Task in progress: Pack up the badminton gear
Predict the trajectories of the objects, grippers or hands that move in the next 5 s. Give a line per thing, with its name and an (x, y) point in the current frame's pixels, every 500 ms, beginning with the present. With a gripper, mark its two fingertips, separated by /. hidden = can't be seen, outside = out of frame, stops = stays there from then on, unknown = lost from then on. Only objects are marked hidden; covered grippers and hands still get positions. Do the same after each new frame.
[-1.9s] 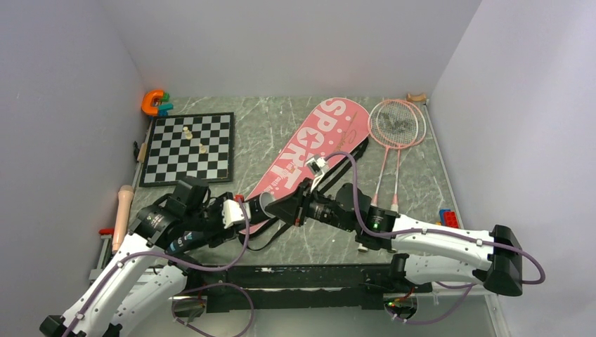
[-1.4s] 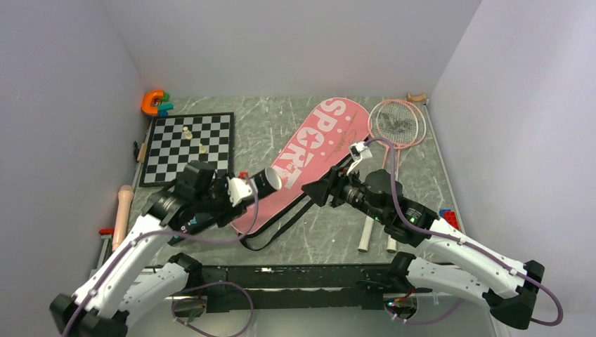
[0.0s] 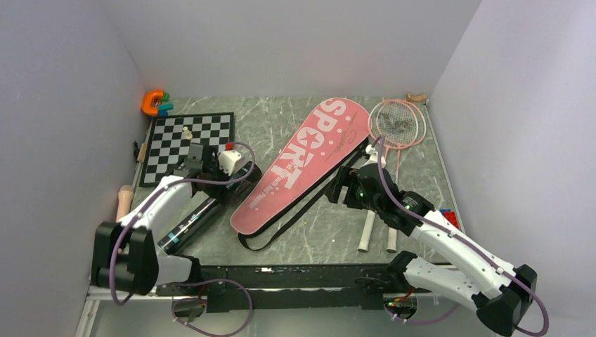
pink racket bag: (305, 165) (305, 165) (305, 165) (305, 165) (305, 165) (305, 164) (304, 164) (299, 170) (295, 173) (294, 175) (292, 185)
robot's left gripper: (215, 185)/(234, 200) (243, 160)/(257, 186) (276, 180)/(283, 204) (283, 182)/(291, 205) (291, 188)/(297, 206) (293, 198)/(294, 198) (293, 191)/(293, 191) (288, 190)/(288, 190) (283, 192)/(283, 192) (280, 196)/(280, 196) (288, 176)/(296, 193)
robot's right gripper: (327, 191)/(350, 195) (332, 187)/(354, 195) (341, 185)/(362, 195) (343, 182)/(362, 193) (341, 181)/(359, 191) (342, 182)/(358, 191) (339, 182)/(355, 191) (328, 163)/(339, 173) (325, 159)/(331, 166) (323, 157)/(324, 158) (315, 159)/(315, 159)

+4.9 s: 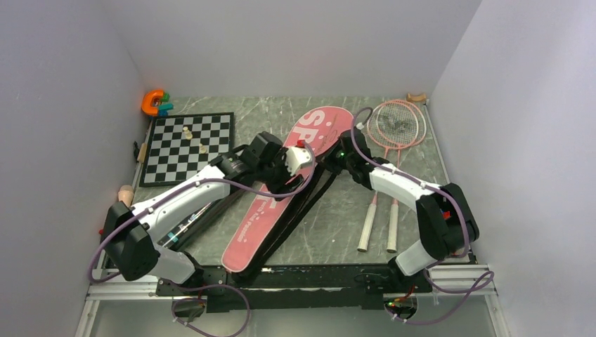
pink racket bag: (292, 184) (294, 188) (290, 189) (285, 185) (281, 182) (280, 182) (285, 176) stops
pink badminton racket: (382, 171) (382, 171) (382, 171) (382, 171) (382, 171) (380, 169) (368, 175) (357, 218) (349, 248) (330, 243) (320, 216)
robot's left gripper: (286, 178)/(294, 194) (298, 180)/(305, 196) (294, 184)/(294, 184) (283, 174)/(283, 174) (280, 174)/(280, 174) (280, 173)/(280, 173) (288, 170)/(288, 170) (295, 162)/(295, 162) (295, 163)/(295, 163) (297, 165)/(297, 165) (298, 173)/(298, 173)
robot's right gripper: (316, 159)/(316, 159) (316, 158)/(316, 158) (315, 157)/(325, 165) (367, 153)/(380, 163) (375, 167)/(386, 174) (379, 171)/(379, 171) (367, 172)/(368, 172) (354, 217)/(355, 217) (350, 243)/(351, 243) (327, 239)/(327, 238) (314, 209)/(315, 209)

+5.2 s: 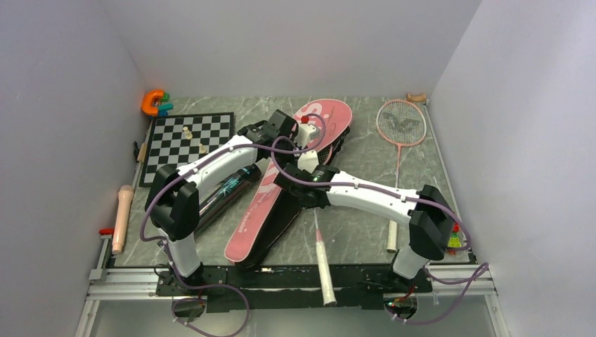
pink racket bag: (290, 177) (288, 175) (289, 178) (295, 182) (295, 188) (292, 186) (291, 186) (291, 186) (291, 185) (291, 180) (291, 175)
pink badminton racket: (316, 207) (306, 192) (303, 184) (305, 185) (304, 193) (302, 194) (302, 194) (301, 193) (300, 192) (300, 186) (300, 180)
pink badminton racket: (398, 172) (398, 172) (398, 172) (398, 172) (398, 172) (398, 172) (398, 172) (396, 171) (386, 170) (375, 193) (364, 216)
robot's left gripper: (298, 173)/(298, 173) (295, 171)/(295, 171) (298, 174)/(298, 174) (303, 175)/(303, 175) (300, 174)/(300, 174) (295, 172)/(295, 172) (294, 172)/(294, 172) (292, 171)/(292, 171) (292, 171)/(292, 171) (291, 170)/(291, 170) (294, 160)/(294, 160)
robot's right gripper: (313, 199)/(314, 199) (306, 187)/(306, 187) (303, 177)/(304, 177) (310, 180)/(311, 180) (299, 171)/(312, 178) (362, 129)/(377, 142) (391, 166)/(406, 176) (394, 175)/(402, 180) (380, 174)/(380, 174) (366, 174)/(367, 174) (361, 207)/(362, 208)

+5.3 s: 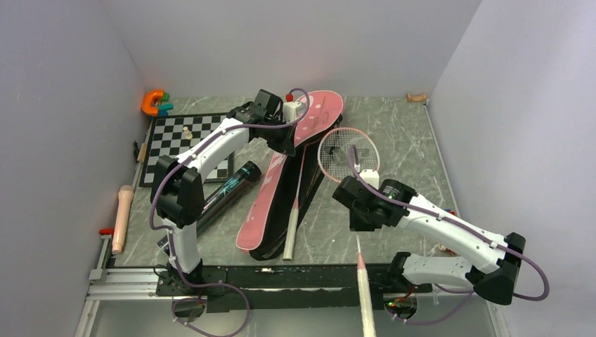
pink racket bag: (291, 172) (291, 172) (289, 174) (289, 175) (290, 180) (291, 185) (291, 188) (291, 189) (291, 192) (291, 194) (297, 194)
pink badminton racket: (300, 177) (300, 177) (298, 179) (297, 180) (300, 183) (300, 188) (299, 194) (298, 195) (297, 197) (296, 199) (294, 202)
pink badminton racket: (358, 231) (345, 239) (324, 238) (311, 206) (306, 191) (302, 187) (302, 191) (302, 192) (302, 193) (302, 195) (299, 198)
robot's left gripper: (295, 155)/(295, 155) (296, 155)/(296, 155) (295, 160)/(295, 160) (295, 161)/(295, 161) (296, 165)/(296, 165) (296, 167)/(296, 167) (296, 170)/(296, 170) (296, 170)/(296, 170) (295, 171)/(295, 171) (296, 170)/(301, 174) (306, 179)/(311, 190)
robot's right gripper: (358, 226)/(358, 226) (344, 241)/(344, 241) (321, 232)/(322, 232) (311, 201)/(312, 201) (301, 192)/(301, 192) (299, 183)/(301, 183) (300, 176)/(311, 179) (317, 177)/(328, 182) (311, 181)/(316, 183) (311, 179)/(311, 180) (311, 172)/(311, 172)

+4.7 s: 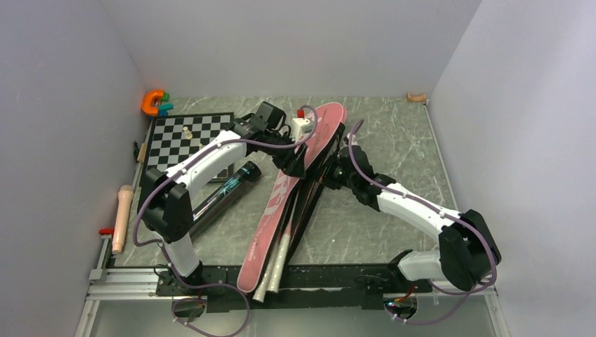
pink racket bag: (294, 194) (299, 194) (302, 196) (305, 198) (303, 194) stops
robot's left gripper: (299, 169)/(306, 177) (306, 188)/(311, 200) (306, 192)/(313, 207) (305, 198)/(308, 205) (297, 194)/(297, 194) stops
robot's right gripper: (311, 176)/(311, 176) (312, 172)/(312, 172) (311, 173)/(311, 173) (317, 174)/(317, 175) (328, 165)/(336, 173) (342, 146)/(352, 158) (345, 140)/(353, 151) (347, 144)/(350, 149) (347, 142)/(354, 151) (349, 142)/(354, 150) (353, 145)/(353, 145)

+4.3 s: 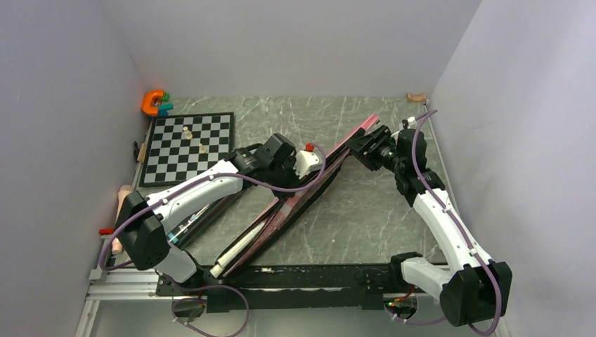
pink racket bag: (299, 194) (299, 194) (299, 195) (299, 196) (298, 195) (297, 191) (298, 181) (298, 170) (295, 168) (292, 168) (289, 168)
pink badminton racket: (293, 196) (293, 197) (293, 198) (292, 199) (292, 198) (292, 192) (293, 183) (294, 175) (291, 172) stops
pink badminton racket: (296, 192) (296, 193) (295, 193) (295, 194) (295, 193) (293, 188) (294, 178) (295, 169) (292, 167) (289, 167) (286, 167)
robot's left gripper: (294, 195)/(294, 195) (295, 196)/(295, 196) (294, 197)/(294, 197) (293, 198)/(293, 198) (292, 198)/(292, 198) (290, 188)/(290, 188) (297, 165)/(297, 165) (299, 162)/(299, 162) (294, 161)/(294, 161) (290, 162)/(290, 162) (287, 161)/(287, 161)
robot's right gripper: (348, 143)/(353, 151) (353, 144)/(354, 146) (352, 146)/(352, 146) (325, 167)/(325, 167) (297, 191)/(297, 191) (297, 191)/(307, 196) (314, 180)/(331, 187) (289, 170)/(311, 173) (283, 174)/(302, 173) (303, 169)/(316, 169) (274, 177)/(302, 174)

